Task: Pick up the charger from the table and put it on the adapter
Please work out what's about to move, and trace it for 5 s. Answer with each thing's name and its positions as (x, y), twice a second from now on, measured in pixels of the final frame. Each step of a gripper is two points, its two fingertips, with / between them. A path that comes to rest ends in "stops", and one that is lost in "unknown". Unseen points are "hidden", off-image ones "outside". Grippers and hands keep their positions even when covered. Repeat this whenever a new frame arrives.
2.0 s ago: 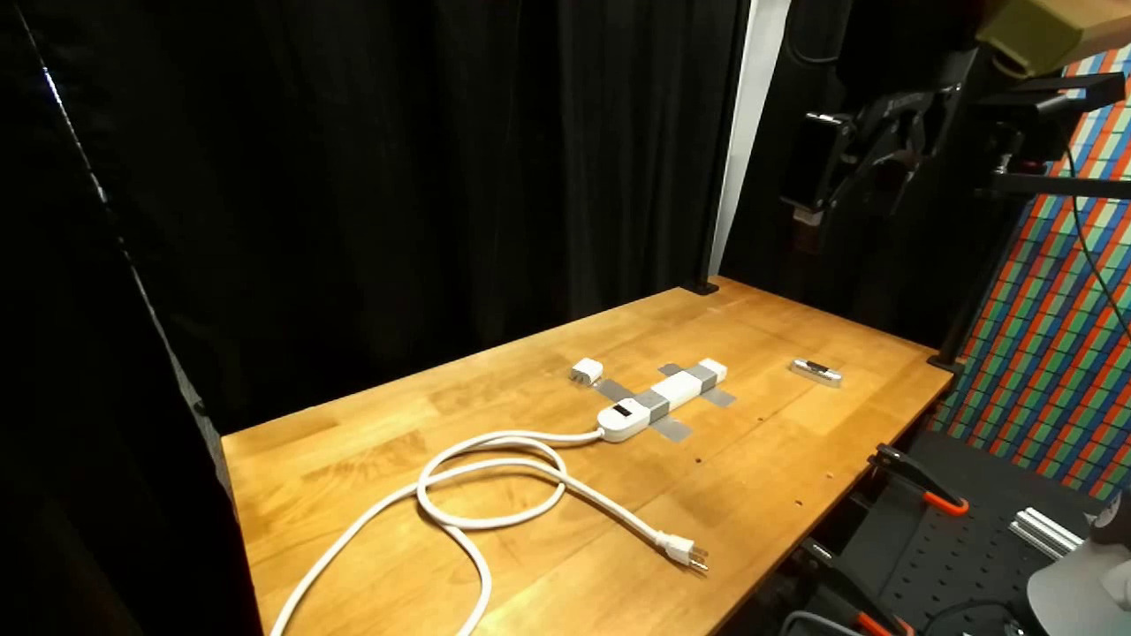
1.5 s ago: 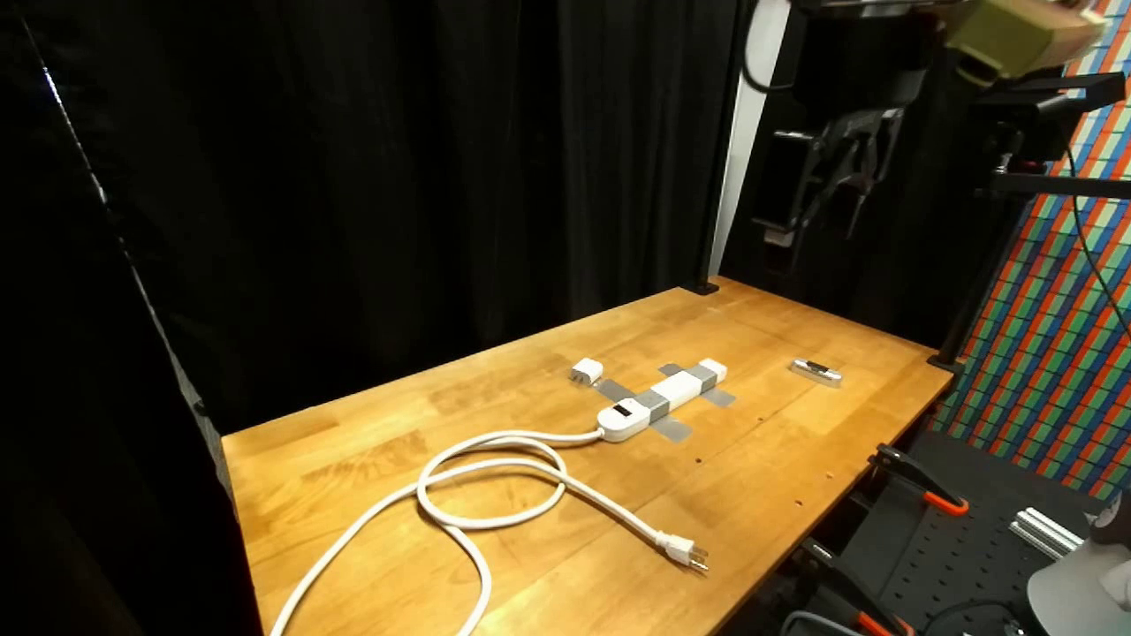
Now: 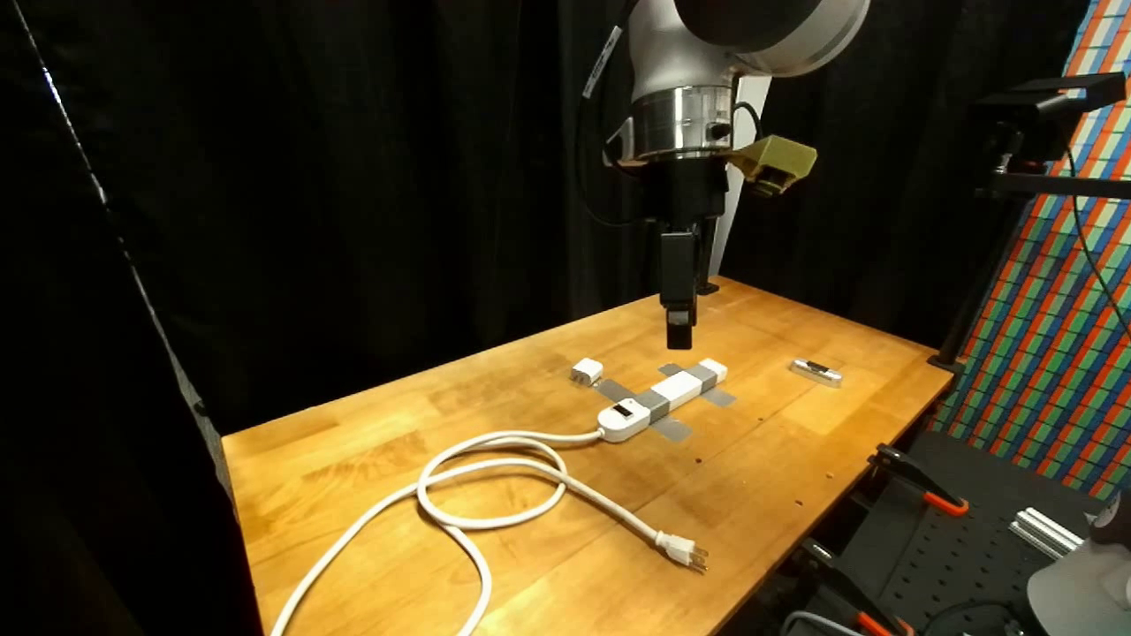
gripper: (687, 324)/(682, 346) (663, 347)/(669, 364) (548, 319)/(538, 335) (545, 265)/(540, 293) (594, 295)/(587, 320) (594, 299)/(587, 324) (589, 308)/(586, 325) (598, 308)/(611, 311) (583, 324)/(610, 323) (581, 339)/(611, 337) (581, 339)/(610, 337)

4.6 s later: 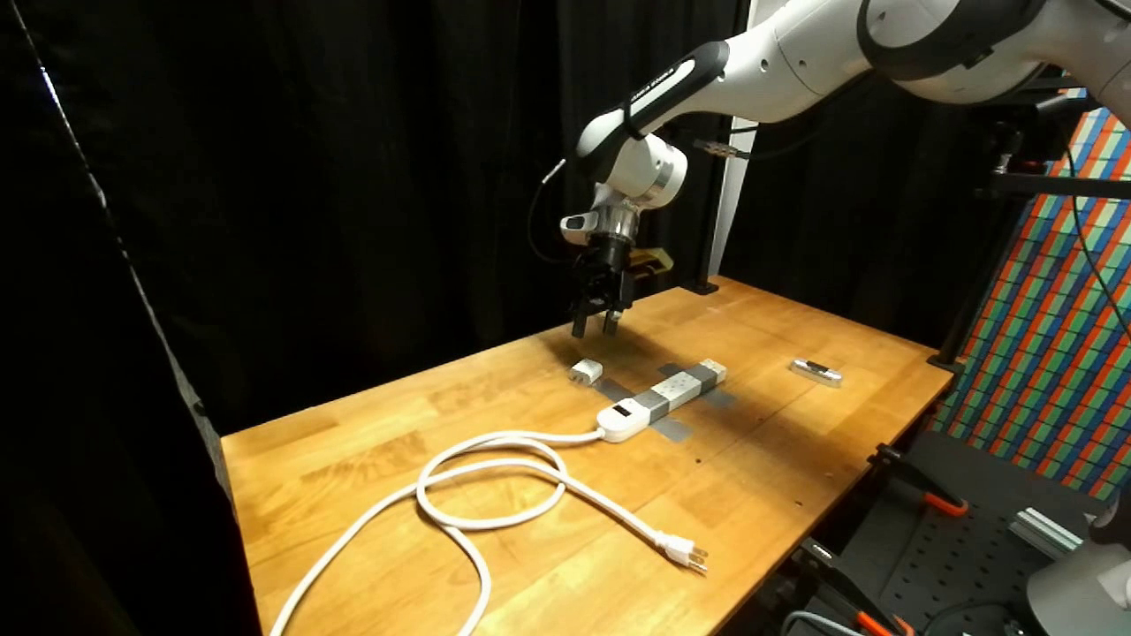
white charger: (587, 371) (587, 371) (587, 371) (587, 371) (587, 371) (587, 371) (590, 374) (592, 375) (589, 374) (579, 367) (568, 347)
gripper: (581, 338)/(611, 337) (580, 340)/(609, 338) (578, 329)/(608, 334) (578, 333)/(611, 347) (579, 355)/(615, 370) (577, 366)/(606, 382) (581, 375)/(600, 386) (579, 366)/(615, 387) (584, 372)/(604, 384) (581, 365)/(598, 375) (571, 342)/(586, 353)

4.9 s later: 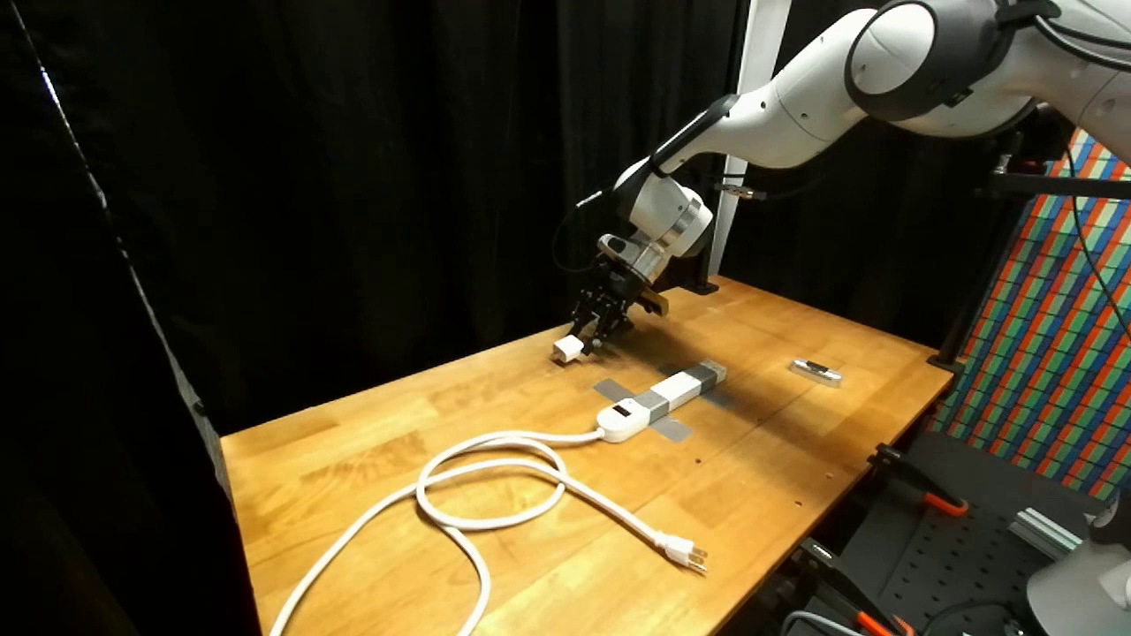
white charger: (567, 350) (571, 327) (599, 281) (658, 288) (670, 313) (679, 312) (691, 334) (691, 349) stops
gripper: (571, 344)/(586, 355) (576, 318)/(591, 330) (600, 271)/(615, 282) (661, 277)/(677, 286) (669, 300)/(687, 307) (677, 298)/(697, 305) (690, 319)/(712, 326) (687, 336)/(709, 343) stops

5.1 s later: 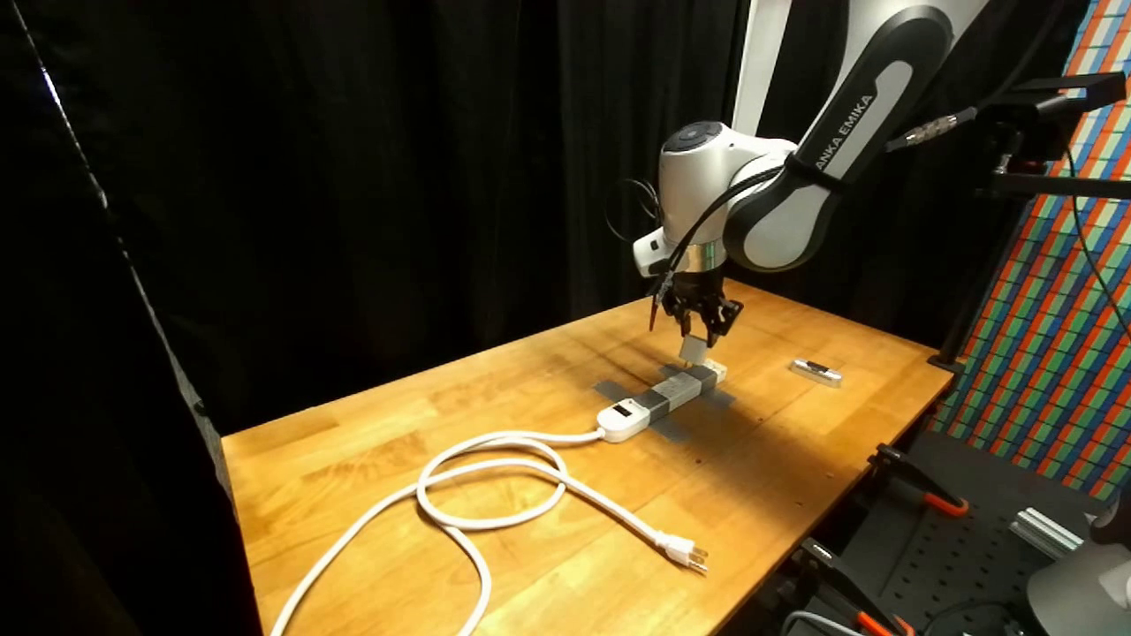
gripper: (687, 334)/(710, 343) (680, 339)/(704, 349) (680, 343)/(704, 354) (678, 345)/(702, 356) (681, 349)/(705, 360) (682, 348)/(705, 361) (684, 348)/(706, 362) (682, 349)/(704, 363) (680, 349)/(703, 363) (667, 338)/(689, 353) (684, 334)/(706, 348)

